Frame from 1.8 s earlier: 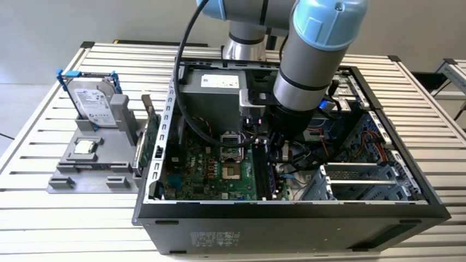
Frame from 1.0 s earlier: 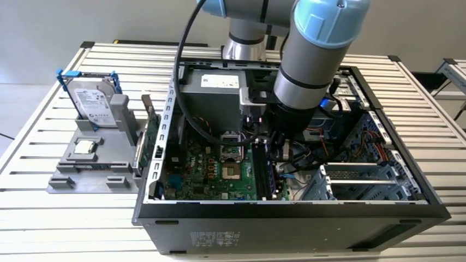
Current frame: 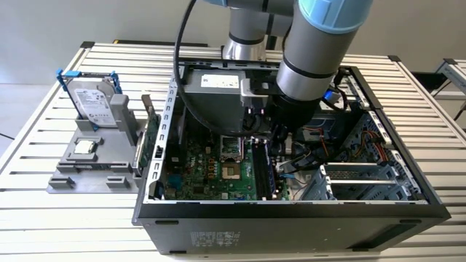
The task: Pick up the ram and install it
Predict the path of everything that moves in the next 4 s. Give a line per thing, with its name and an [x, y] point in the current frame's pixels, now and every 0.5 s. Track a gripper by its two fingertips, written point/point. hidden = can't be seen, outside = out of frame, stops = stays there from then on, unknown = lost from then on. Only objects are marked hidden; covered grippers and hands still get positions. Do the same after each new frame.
gripper: [273, 153]/[273, 153] [274, 151]/[274, 151] [274, 149]/[274, 149] [275, 148]/[275, 148] [276, 146]/[276, 146] [276, 144]/[276, 144] [277, 142]/[277, 142] [278, 139]/[278, 139] [279, 137]/[279, 137]

